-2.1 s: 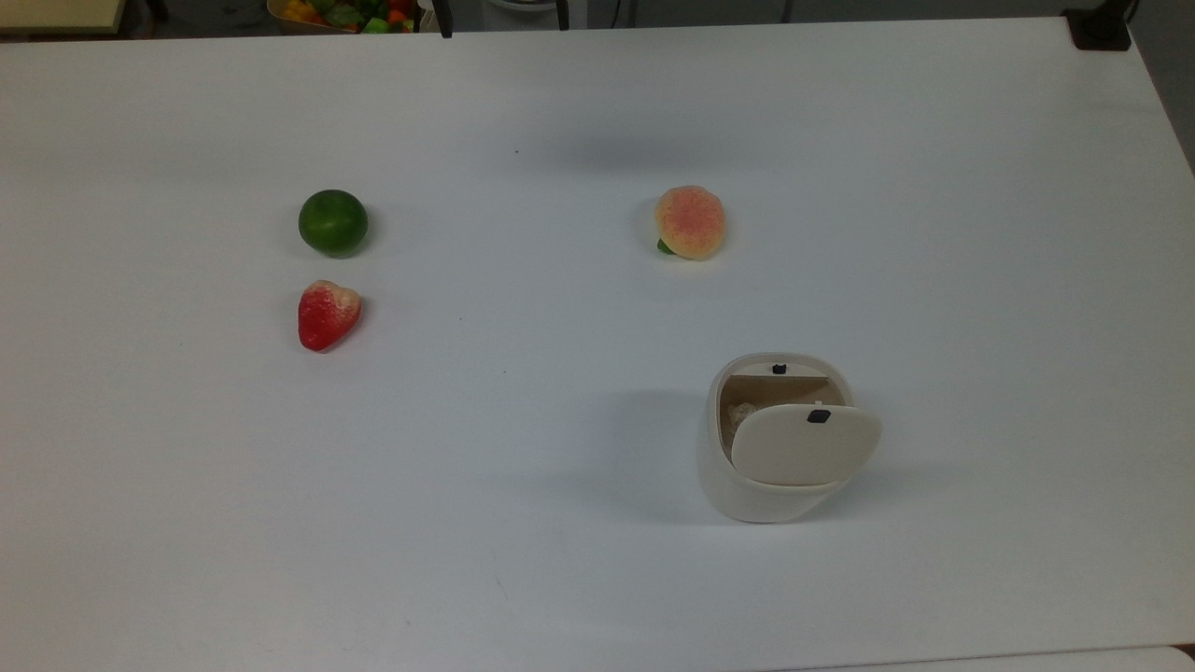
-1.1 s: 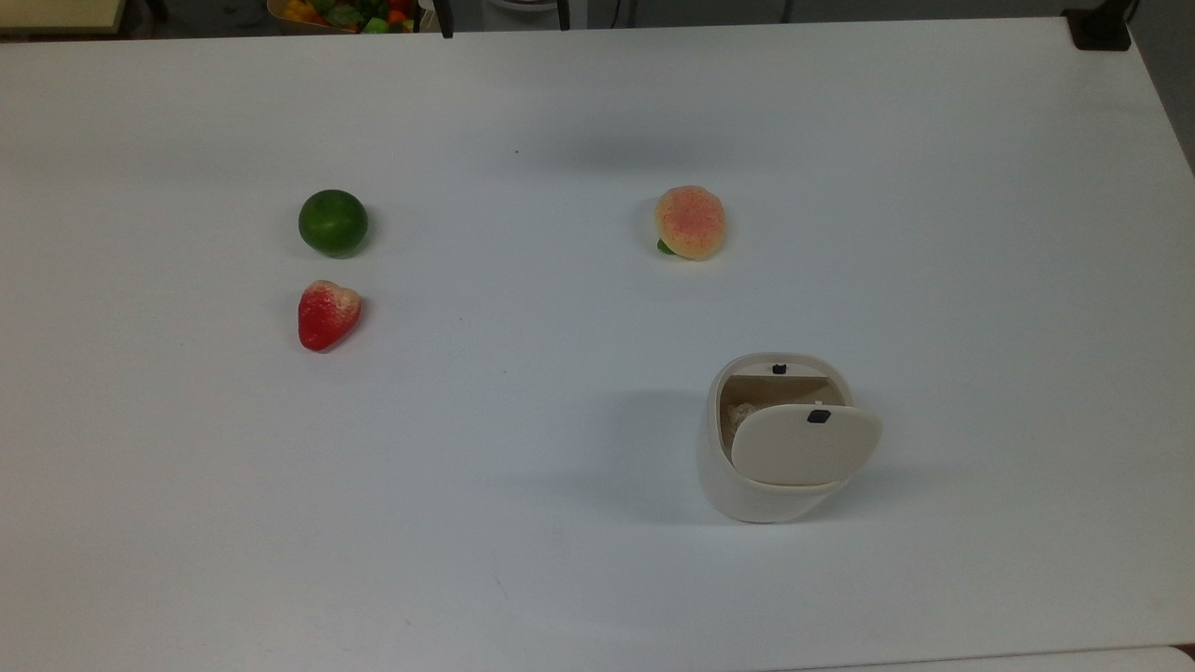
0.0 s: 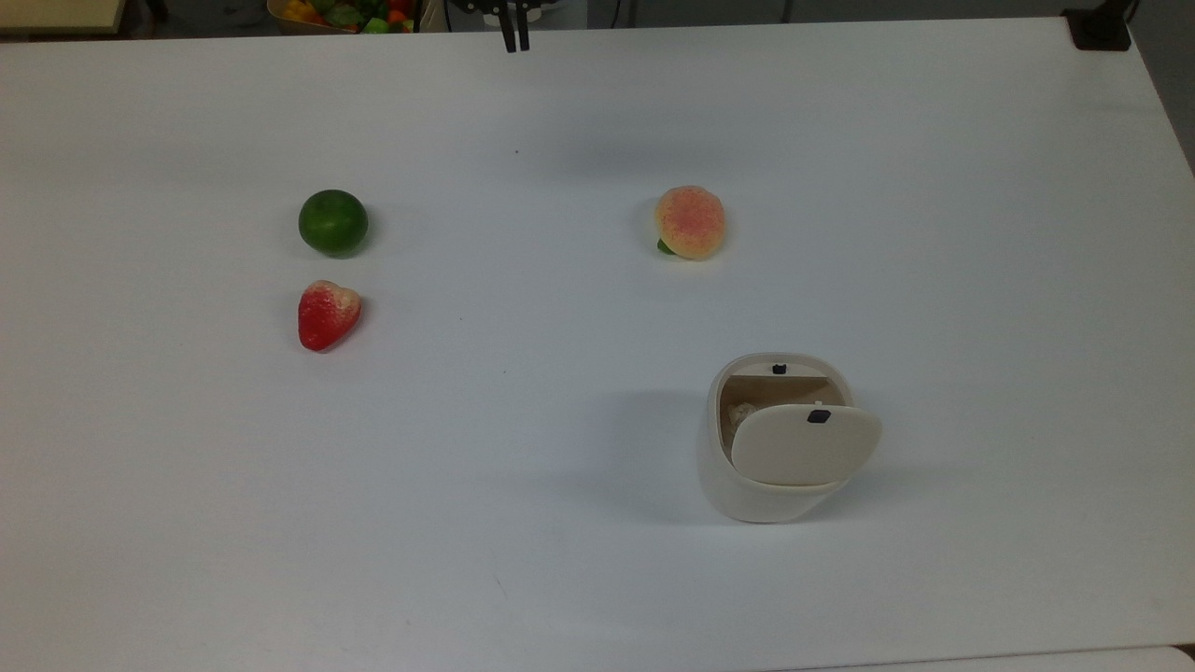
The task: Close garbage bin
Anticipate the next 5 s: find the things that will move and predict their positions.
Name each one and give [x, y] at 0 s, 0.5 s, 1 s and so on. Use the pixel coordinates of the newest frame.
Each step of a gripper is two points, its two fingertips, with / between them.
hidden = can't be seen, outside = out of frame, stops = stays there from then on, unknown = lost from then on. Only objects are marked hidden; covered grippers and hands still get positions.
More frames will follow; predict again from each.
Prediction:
white garbage bin lid: [805, 444] [805, 444] [805, 444] [805, 444] [805, 444] [805, 444] [805, 444] [805, 444] [805, 440] [801, 429] [795, 422]
gripper: [512, 49]/[524, 47] [540, 101]/[541, 101] [624, 182]/[625, 182] [691, 287]/[692, 287] [732, 375]/[733, 375] [761, 413]/[762, 413] [765, 431]/[766, 431] [763, 439]/[764, 438] [766, 438]/[767, 438] [782, 418]/[784, 418] [774, 396]/[775, 396]

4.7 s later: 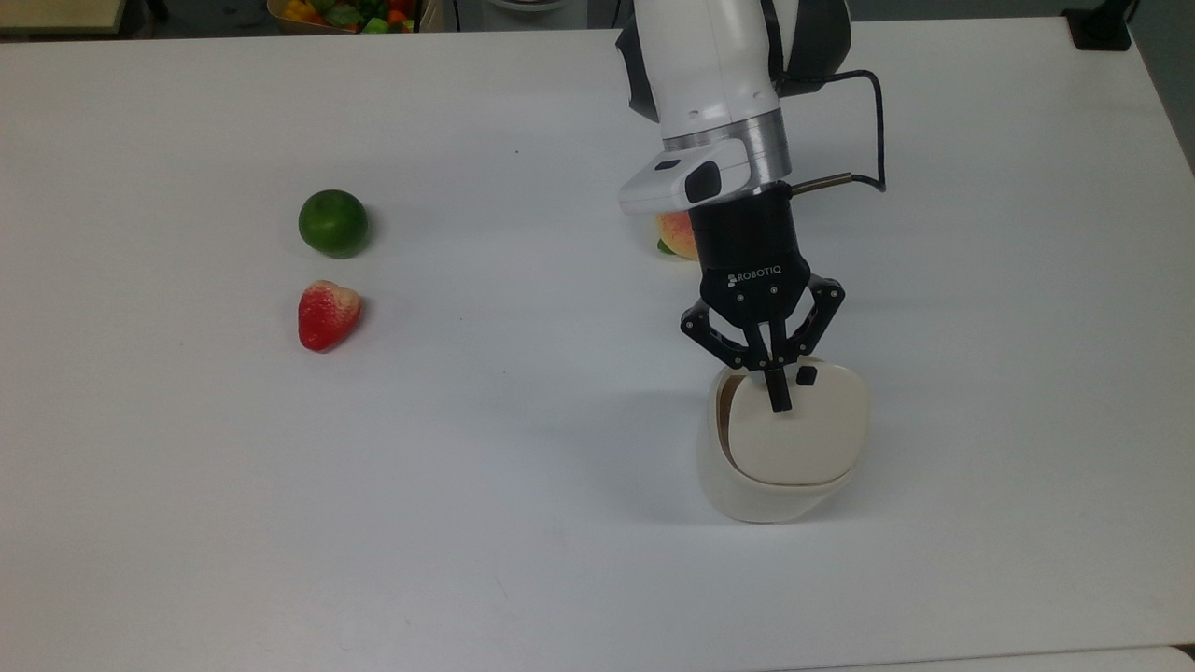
gripper: [782, 410]/[783, 410] [772, 389]/[773, 388] [766, 382]/[767, 382] [765, 382]/[766, 382] [766, 382]/[767, 381] [767, 381]/[768, 381] [767, 379]/[768, 379] [731, 336]/[732, 336] [651, 204]/[678, 203] [542, 30]/[646, 32] outside

